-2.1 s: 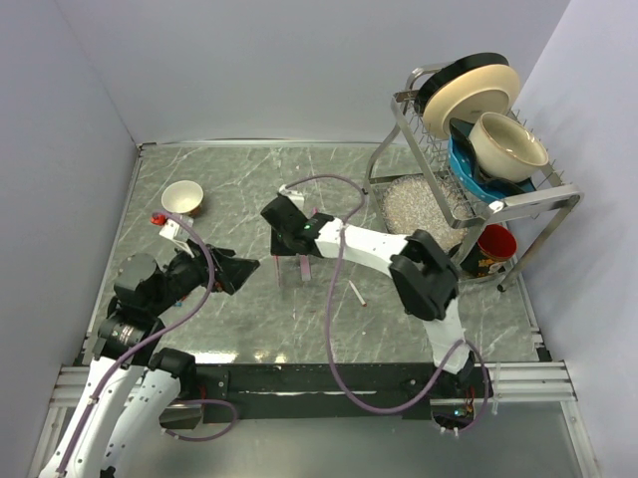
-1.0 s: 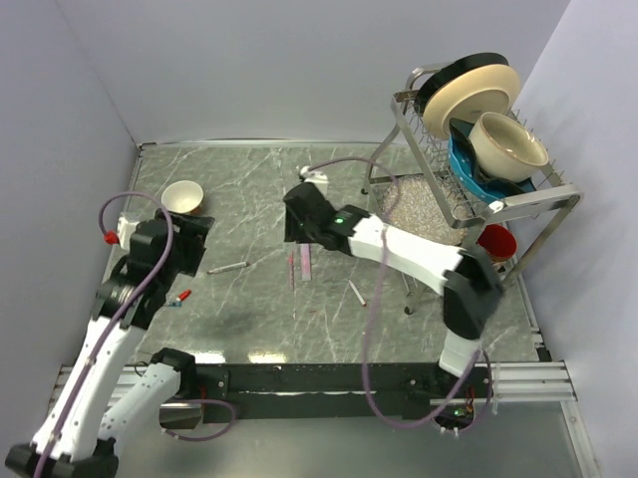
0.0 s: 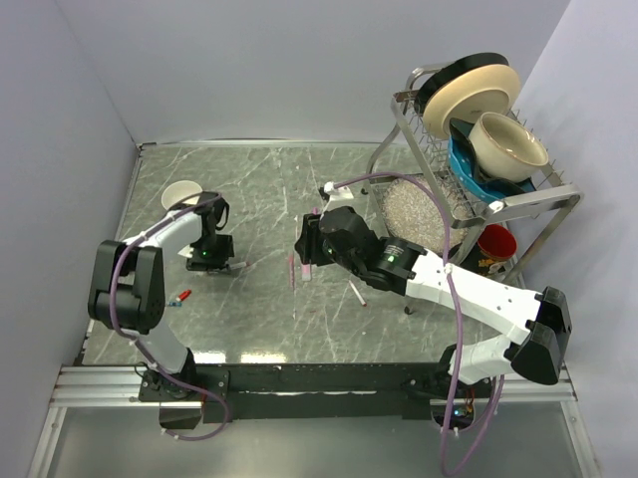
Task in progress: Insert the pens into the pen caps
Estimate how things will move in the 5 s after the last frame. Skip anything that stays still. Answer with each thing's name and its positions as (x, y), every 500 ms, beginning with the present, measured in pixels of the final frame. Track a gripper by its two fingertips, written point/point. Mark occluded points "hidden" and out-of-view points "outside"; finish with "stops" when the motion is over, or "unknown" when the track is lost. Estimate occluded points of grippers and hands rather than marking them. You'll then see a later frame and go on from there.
white pen with pink tip: (228, 268) (228, 273) (238, 269) (259, 262) (272, 267) (274, 271) (268, 266) (266, 263) (255, 253) (247, 251) (244, 251)
robot's left gripper: (229, 273)/(231, 258) (230, 275)/(231, 274) (235, 274)/(235, 274) (263, 264)/(263, 264) (274, 268)/(274, 268) (275, 270)/(275, 270) (275, 271)/(277, 272) (275, 270)/(276, 270) (262, 261)/(263, 261) (257, 260)/(257, 260) (255, 260)/(255, 261)
robot's right gripper: (296, 246)/(312, 243) (297, 245)/(313, 242) (287, 251)/(308, 248) (276, 237)/(299, 238) (265, 245)/(284, 244) (269, 248)/(269, 248) (264, 244)/(264, 244) (262, 240)/(277, 239) (293, 179)/(313, 181) (305, 197)/(322, 198) (313, 205)/(325, 207)

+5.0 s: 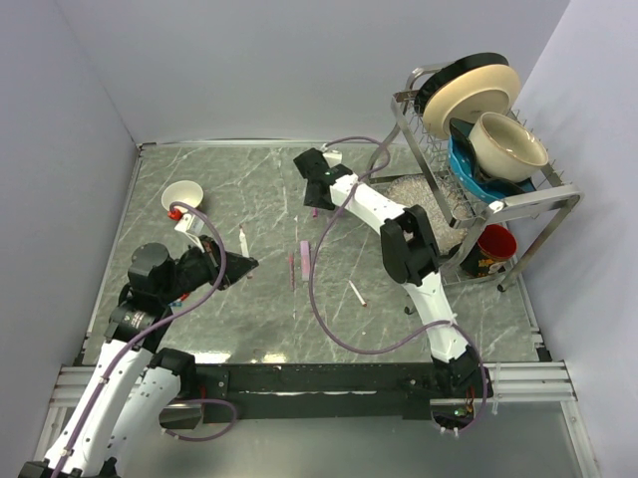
white pen with pink tip: (244, 251) (244, 252) (243, 251) (241, 250) (239, 250) (243, 252) (266, 268) (277, 268) stops
pink pen cap: (315, 212) (315, 212) hidden hidden hidden hidden hidden (304, 235) (287, 231) (277, 235) hidden
robot's left gripper: (255, 260)/(255, 261) (254, 260)/(254, 260) (252, 258)/(253, 259) (251, 258)/(252, 258) (250, 258)/(250, 258) (252, 258)/(252, 259) (274, 276)/(275, 276) (286, 279)/(287, 279) stops
robot's right gripper: (313, 205)/(325, 207) (313, 213)/(321, 214) (317, 215)/(319, 215) (333, 263)/(335, 263) (326, 274)/(331, 274) (328, 273)/(330, 273) (330, 263)/(332, 263) (305, 230)/(306, 230) (289, 226)/(290, 226) (277, 230)/(279, 230) (277, 240)/(279, 240)

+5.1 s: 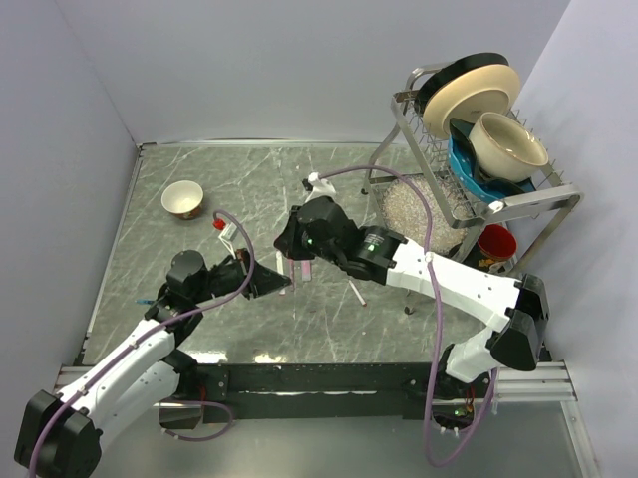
white pen with pink tip: (281, 271) (281, 278) (278, 275) (276, 278) (275, 280) (275, 280) (277, 282) (285, 282) (287, 279) (283, 267) (272, 243)
pink pen cap: hidden hidden (276, 246) (275, 254) (275, 257) hidden hidden hidden hidden hidden (270, 213)
robot's left gripper: (289, 280)/(290, 280) (289, 288)/(290, 288) (286, 279)/(286, 279) (285, 286)/(285, 287) (285, 289)/(285, 290) (285, 287)/(285, 288) (286, 288)/(286, 289) (292, 289)/(292, 289) (294, 286)/(294, 287) (292, 282)/(292, 282) (284, 257)/(285, 257)
robot's right gripper: (278, 243)/(280, 243) (281, 255)/(283, 255) (268, 264)/(287, 263) (268, 240)/(292, 238) (263, 241)/(281, 237) (265, 247)/(279, 244) (273, 253)/(274, 253) (283, 257)/(286, 256) (287, 255)/(289, 254) (283, 252)/(286, 251) (276, 275)/(290, 272)

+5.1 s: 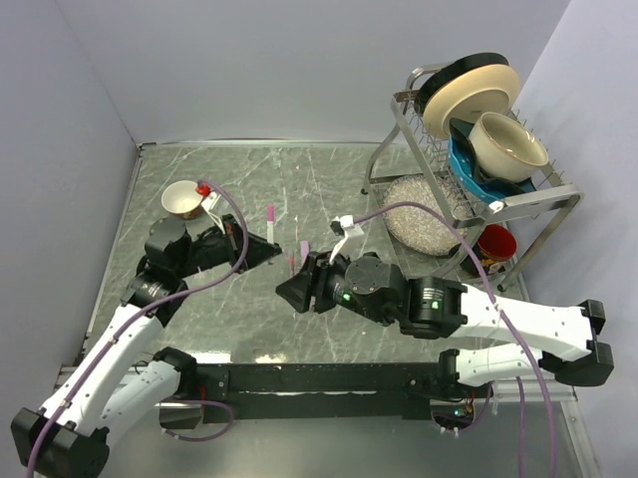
white pen with pink tip: (270, 238) (267, 254) (271, 267) (275, 272) (272, 275) stops
pink pen cap: (270, 213) (265, 234) (268, 250) (271, 255) (267, 257) (265, 258) (265, 258) (265, 258) hidden hidden hidden
white pen with red tip: hidden hidden hidden hidden hidden (357, 293) (357, 293) (355, 294) (317, 284) (286, 276) (285, 275)
robot's left gripper: (280, 248)/(280, 248) (272, 264)/(273, 263) (272, 283)/(274, 282) (257, 271)/(274, 265) (222, 244)/(252, 231) (210, 253)/(241, 245) (208, 252)/(240, 245) (220, 254)/(247, 249) (259, 271)/(274, 263) (270, 266)/(282, 259) (265, 265)/(280, 256)
robot's right gripper: (277, 286)/(295, 281) (304, 283)/(333, 279) (314, 286)/(343, 282) (314, 287)/(343, 282) (327, 281)/(350, 278) (351, 290)/(363, 287) (353, 292)/(360, 290) (357, 295)/(357, 295) (307, 279)/(307, 279) (286, 277)/(286, 277) (286, 276)/(286, 276)

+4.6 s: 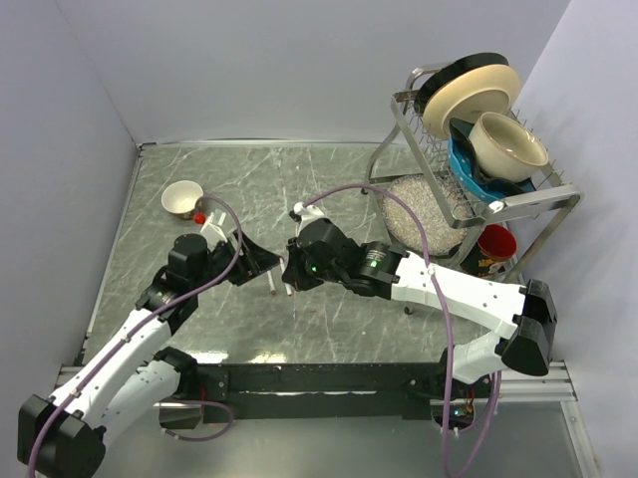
white pen with red tip: (286, 276) (285, 275) (284, 276) (282, 277) (282, 280) (283, 278) (286, 273) (302, 269) (312, 267) stops
robot's left gripper: (269, 266)/(282, 259) (265, 264)/(279, 255) (266, 259)/(279, 252) (275, 259)/(280, 255) (281, 261)/(281, 261) (284, 261)/(284, 261) (269, 256)/(283, 246) (205, 243)/(217, 220) (172, 280)/(173, 258) (181, 270)/(193, 252) (179, 271)/(182, 255)
robot's right gripper: (286, 277)/(286, 277) (286, 276)/(286, 276) (285, 277)/(285, 277) (282, 277)/(282, 277) (276, 281)/(282, 279) (278, 292)/(284, 290) (283, 289)/(284, 289) (301, 285)/(303, 284) (309, 283)/(311, 283) stops

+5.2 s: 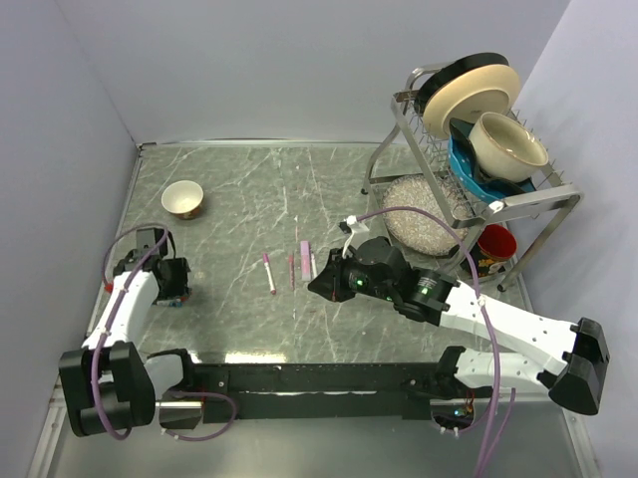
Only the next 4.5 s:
white pen with red tip: (315, 268) (316, 268) (316, 268) (316, 268) (317, 268) (314, 268) (299, 270) (285, 271) stops
red pen cap: (184, 295) (184, 295) (184, 295) hidden (188, 293) (203, 277) (233, 258) (263, 239) (272, 237) (272, 239)
robot's left gripper: (188, 289)/(187, 273) (183, 289)/(178, 276) (183, 296)/(178, 283) (184, 300)/(182, 292) (184, 295)/(184, 295) (204, 263)/(204, 263) (263, 225)/(263, 225) (270, 231)/(270, 231) (273, 236)/(273, 236) (273, 238)/(273, 238)
robot's right gripper: (310, 285)/(312, 284) (312, 285)/(314, 284) (312, 285)/(314, 285) (312, 284)/(314, 284) (314, 284)/(316, 283) (311, 288)/(313, 288) (293, 297)/(295, 296) (278, 292)/(280, 292) (275, 289)/(277, 288) (275, 287)/(277, 287)

